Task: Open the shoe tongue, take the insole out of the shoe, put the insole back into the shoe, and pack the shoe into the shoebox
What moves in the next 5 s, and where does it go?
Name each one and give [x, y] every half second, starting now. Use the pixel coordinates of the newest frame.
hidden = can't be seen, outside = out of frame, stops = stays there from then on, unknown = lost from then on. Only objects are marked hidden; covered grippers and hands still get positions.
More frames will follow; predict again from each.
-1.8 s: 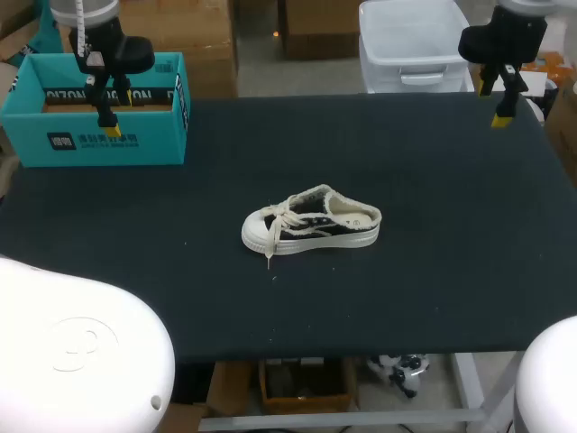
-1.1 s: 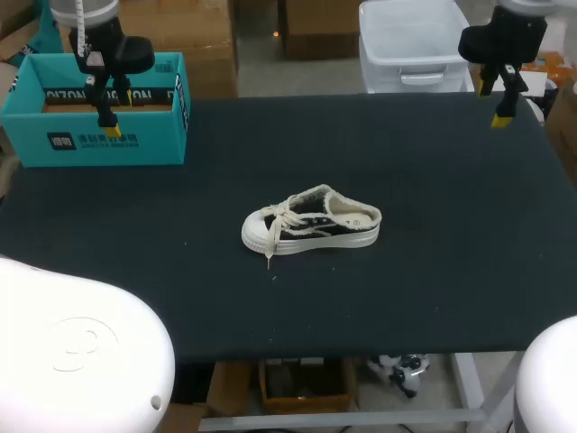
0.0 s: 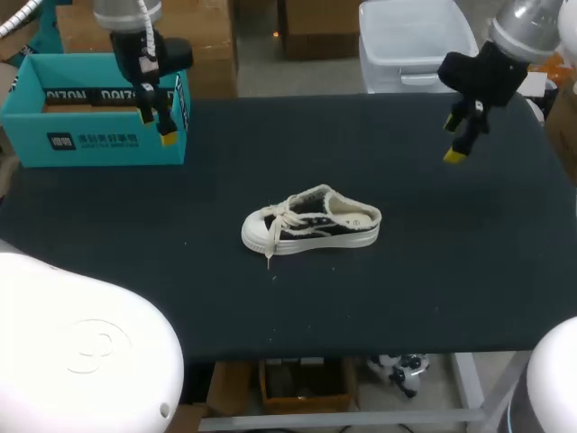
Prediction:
robot's left gripper: [158, 126] [170, 141] [177, 144] [209, 164] [238, 174] [248, 178] [257, 183] [261, 185] [264, 186] [265, 186] [280, 185]
robot's right gripper: [452, 139] [431, 164] [428, 165] [406, 191] [389, 211] [375, 212] [369, 216] [365, 221] [362, 225] stops

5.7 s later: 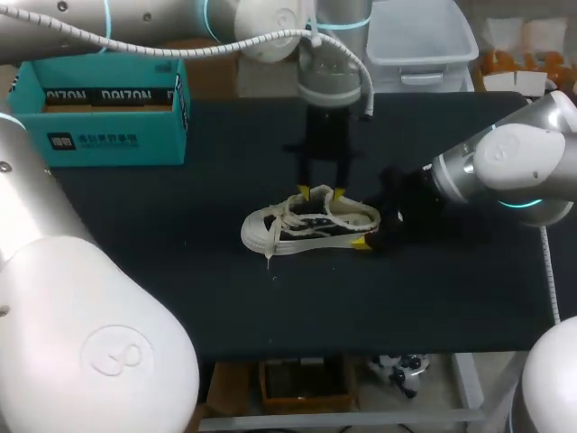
robot's left gripper: [320, 191] [326, 196] [324, 200] [319, 201] [283, 200] [259, 203] [263, 201] [272, 179] [296, 173] [307, 174] [313, 189]

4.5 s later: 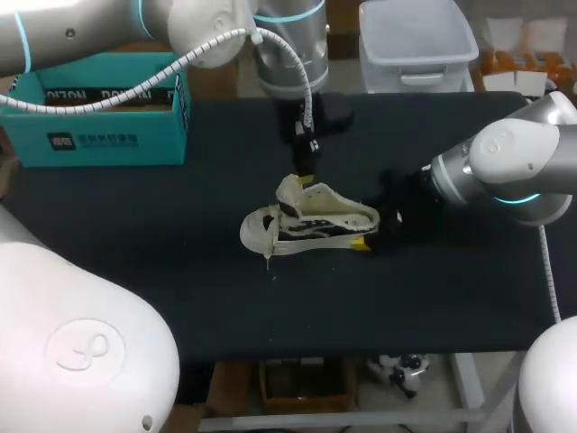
robot's left gripper: [307, 174] [313, 189] [320, 205] [322, 209] [322, 221] [319, 232] [320, 236] [319, 233] [319, 230] stops

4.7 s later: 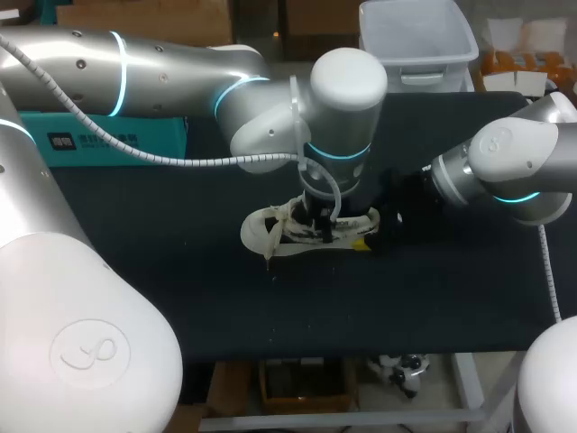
blue and white insole: [313, 228] [313, 227] [313, 226] [313, 225] [315, 224] [316, 223] [322, 217] [336, 203] [348, 191] [357, 179] [340, 169]
robot's left gripper: [320, 229] [322, 224] [321, 221] [320, 218] [331, 209] [336, 204] [330, 200] [343, 190] [353, 175] [354, 164] [344, 153]
robot's right gripper: [358, 229] [358, 228] [358, 227] [358, 227] [359, 227] [360, 228] [359, 228] [359, 228] [359, 228] [366, 228] [388, 213]

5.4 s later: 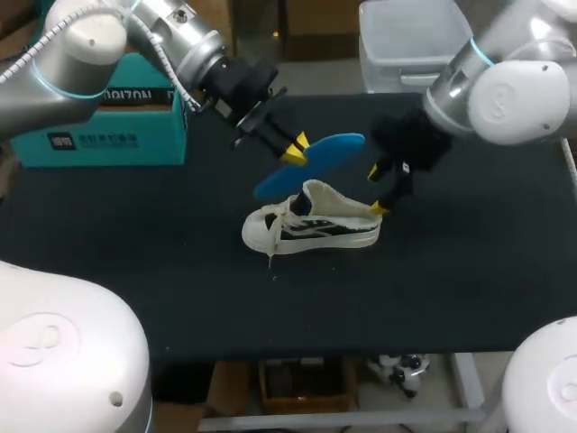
blue and white insole: [309, 165] [273, 171] [241, 177] [233, 180] [233, 176] [248, 160] [263, 144] [271, 139] [274, 140] [278, 141] [281, 147]
robot's left gripper: [301, 152] [253, 161] [237, 164] [228, 170] [227, 168] [235, 157] [257, 133] [265, 122] [269, 123] [271, 127] [276, 141]
robot's right gripper: [375, 190] [347, 182] [332, 190] [326, 193] [322, 195] [324, 191] [329, 196] [329, 203] [334, 201] [349, 204] [374, 204]

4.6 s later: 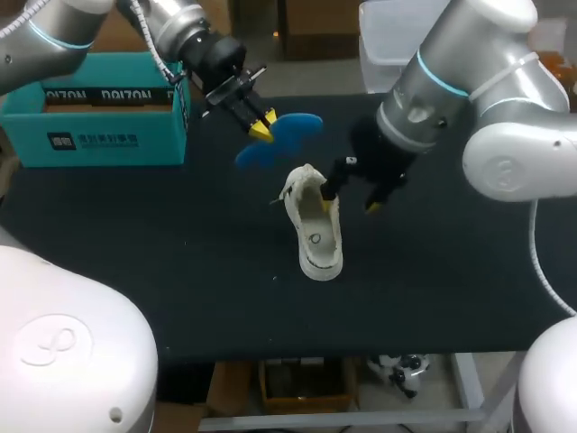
blue and white insole: [279, 141] [282, 149] [286, 159] [293, 168] [302, 169] [307, 173] [303, 164] [302, 162] [310, 179] [322, 204] [331, 221]
robot's left gripper: [272, 129] [275, 142] [275, 142] [283, 156] [291, 157] [294, 162] [293, 167] [284, 152] [292, 169] [309, 194] [319, 207]
robot's right gripper: [350, 204] [376, 200] [375, 203] [375, 215] [373, 210] [382, 212] [384, 206] [382, 203] [379, 202] [364, 209] [353, 218]

